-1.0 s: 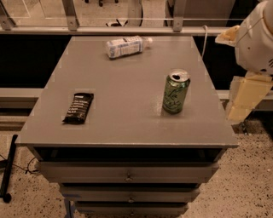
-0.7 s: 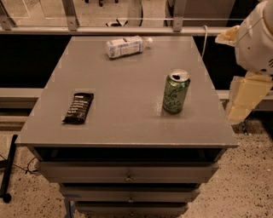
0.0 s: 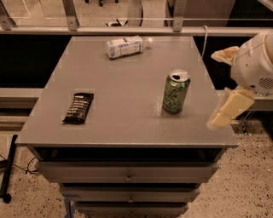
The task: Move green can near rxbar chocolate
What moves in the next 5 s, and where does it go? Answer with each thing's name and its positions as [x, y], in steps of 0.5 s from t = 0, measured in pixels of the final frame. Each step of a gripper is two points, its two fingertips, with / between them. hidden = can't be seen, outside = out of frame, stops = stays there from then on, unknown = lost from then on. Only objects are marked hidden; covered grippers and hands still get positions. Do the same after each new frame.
green can: [176, 92] [176, 92] [176, 92] [171, 93] [165, 94] [165, 94] [165, 94] [164, 93] [158, 89] [141, 72] [135, 70]
robot gripper with yellow fingers: [210, 127]/[212, 56] [188, 121]/[200, 61] [166, 110]/[186, 59] [158, 99]/[174, 64] [150, 89]/[161, 69] [152, 88]/[160, 71] [152, 88]/[160, 71] [151, 88]/[159, 71] [145, 83]/[153, 67] [128, 68]/[134, 52] [122, 66]/[127, 50]

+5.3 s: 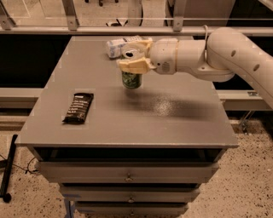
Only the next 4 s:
green can: [131, 68] [123, 71] [114, 76] [109, 78] [107, 78] [105, 79] stops
robot gripper with yellow fingers: [118, 64]/[123, 48] [108, 66]/[114, 50] [99, 71]/[105, 56] [94, 71]/[101, 57] [93, 72]/[99, 57] [89, 72]/[96, 58] [88, 72]/[95, 58] [84, 83]/[98, 56] [90, 89]/[112, 50]

